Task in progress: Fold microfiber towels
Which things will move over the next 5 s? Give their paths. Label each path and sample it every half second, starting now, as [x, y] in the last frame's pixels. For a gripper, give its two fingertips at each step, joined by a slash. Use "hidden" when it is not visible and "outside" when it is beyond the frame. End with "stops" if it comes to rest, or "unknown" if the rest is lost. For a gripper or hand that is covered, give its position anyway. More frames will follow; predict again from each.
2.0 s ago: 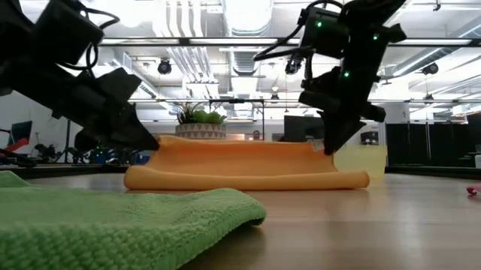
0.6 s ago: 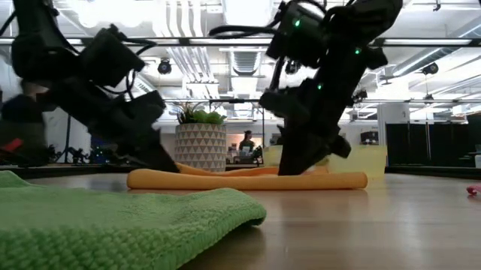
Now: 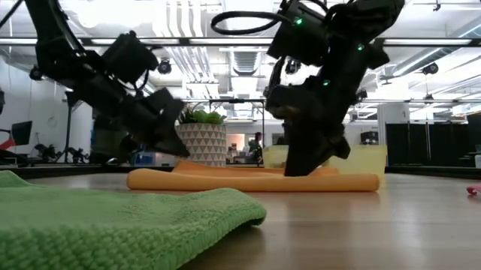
orange microfiber towel: [250, 178] [253, 178] [254, 179] [255, 180] [231, 179] [217, 181] stops
robot's left gripper: [188, 152]/[188, 152] [188, 134]/[188, 134] [186, 159]/[186, 159] [171, 200]/[171, 200] [180, 143]/[180, 143] [175, 179]/[175, 179] [185, 157]/[185, 157] [192, 56]/[192, 56] [150, 88]/[138, 87] [154, 173]/[118, 186] [129, 221]/[122, 223]
robot's right gripper: [289, 186]/[289, 186] [292, 151]/[292, 151] [294, 156]/[294, 156] [295, 188]/[295, 188] [271, 150]/[271, 150] [291, 189]/[291, 189] [272, 155]/[272, 155] [269, 100]/[269, 100] [271, 97]/[271, 97] [279, 75]/[279, 75] [279, 77]/[279, 77]

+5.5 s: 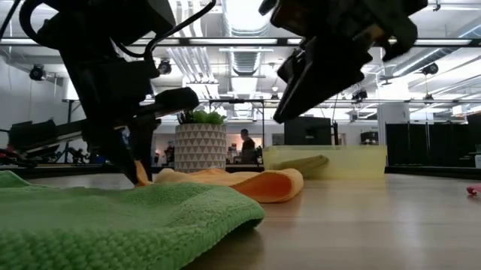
orange microfiber towel: [219, 184] [219, 184] [217, 163] [222, 129] [248, 138] [255, 147] [257, 157] [254, 164] [251, 171] [250, 174] [248, 175]
robot's left gripper: [140, 216]/[139, 217] [142, 215]/[142, 215] [121, 191]/[121, 191] [105, 124]/[105, 124] [159, 118]/[159, 118] [180, 127]/[180, 127] [193, 139]/[193, 139] [202, 150]/[202, 150] [204, 155]/[204, 155] [198, 155]/[197, 154] [211, 143]/[210, 143]
robot's right gripper: [284, 120]/[277, 122] [304, 198]/[280, 184] [295, 170]/[295, 170] [309, 94]/[308, 94] [320, 119]/[320, 119] [317, 132]/[317, 132] [312, 144]/[312, 144] [313, 154]/[313, 154] [313, 158]/[315, 160] [296, 124]/[301, 131] [286, 133]/[290, 138]

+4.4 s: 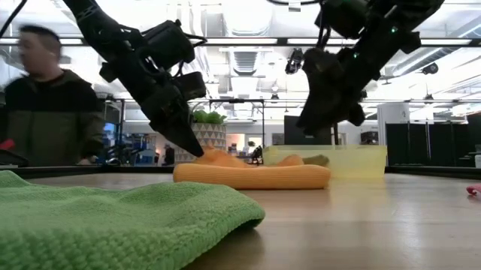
orange microfiber towel: [250, 174] [250, 175] [244, 175] [244, 176] [241, 176] [222, 177] [215, 177] [221, 178] stops
robot's left gripper: [201, 155]/[200, 154] [211, 134]/[210, 133] [196, 160]/[196, 160] [199, 148]/[199, 148] [171, 187]/[171, 187] [188, 145]/[188, 145] [219, 163]/[219, 163] [214, 177]/[214, 177] [213, 108]/[213, 108] [170, 113]/[170, 113] [175, 128]/[175, 124]
robot's right gripper: [298, 128]/[303, 133] [288, 131]/[292, 137] [287, 135]/[290, 139] [289, 143]/[293, 148] [295, 180]/[295, 180] [248, 127]/[248, 127] [198, 155]/[198, 155] [258, 192]/[258, 192] [258, 110]/[258, 110] [271, 95]/[271, 95] [281, 125]/[283, 127]

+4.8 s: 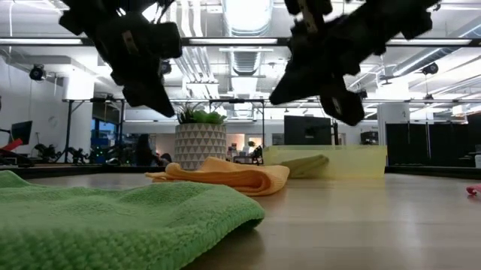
orange microfiber towel: [224, 178] [224, 178] [224, 178] [224, 178] [224, 178] [224, 179] [222, 178] [217, 150] [215, 128] [220, 132] [220, 134]
robot's left gripper: [171, 115]/[171, 115] [184, 160]/[192, 145] [193, 170]/[204, 153] [213, 148]/[216, 144] [218, 151]/[220, 150] [218, 185]/[219, 184] [215, 179]/[215, 179] [219, 77]/[219, 77] [194, 102]/[194, 102] [205, 77]/[205, 77] [196, 100]/[196, 100]
robot's right gripper: [272, 104]/[272, 104] [276, 133]/[286, 143] [277, 142]/[294, 154] [278, 156]/[292, 164] [274, 173]/[290, 183] [275, 174]/[290, 184] [274, 174]/[275, 174] [254, 81]/[255, 81] [266, 103]/[266, 103] [257, 78]/[257, 78] [271, 98]/[271, 98]

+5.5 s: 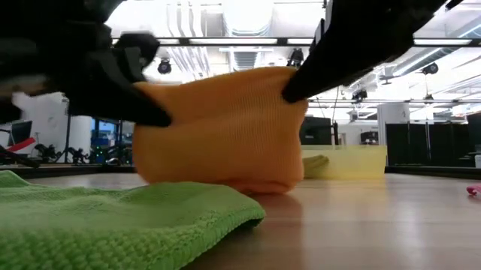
orange microfiber towel: [221, 135] [207, 157] [203, 163] [201, 155] [198, 151] [212, 162] [217, 167] [223, 172] [220, 174] [211, 173] [207, 173]
robot's left gripper: [171, 121]/[171, 121] [152, 156]/[152, 156] [152, 161]/[152, 161] [162, 121]/[162, 121] [178, 129]/[178, 129] [212, 154]/[212, 154] [209, 185]/[209, 185] [215, 180]/[215, 180] [211, 166]/[211, 166] [201, 153]/[199, 155] [200, 138]/[185, 142]
robot's right gripper: [286, 102]/[286, 102] [273, 128]/[273, 128] [265, 52]/[266, 69] [239, 181]/[239, 181] [208, 203]/[208, 203] [208, 203]/[208, 203] [259, 144]/[259, 144] [227, 115]/[227, 115] [244, 173]/[244, 173] [230, 148]/[230, 148] [206, 129]/[214, 135]

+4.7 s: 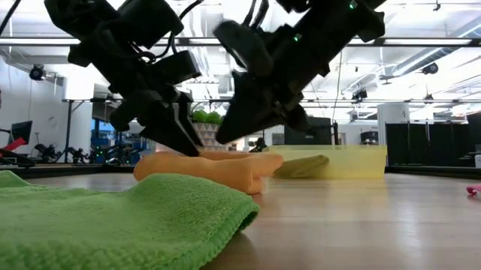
orange microfiber towel: [207, 173] [207, 173] [195, 178] [204, 169] [192, 171] [174, 169] [167, 169] [165, 169] [192, 169] [212, 170] [210, 171]
robot's left gripper: [201, 148]/[196, 153] [203, 147]/[181, 154] [184, 178]/[161, 187] [201, 143]/[186, 149] [184, 164]/[173, 170] [164, 156]/[160, 162] [160, 140]/[158, 142] [132, 174]/[132, 174] [131, 183]/[131, 183] [171, 114]/[171, 114] [169, 180]/[169, 180]
robot's right gripper: [218, 139]/[220, 140] [206, 138]/[218, 143] [232, 168]/[249, 168] [211, 139]/[231, 148] [208, 124]/[232, 135] [196, 117]/[222, 146] [182, 95]/[201, 122] [183, 94]/[203, 123] [223, 101]/[248, 130] [233, 92]/[247, 108] [231, 126]/[249, 137]

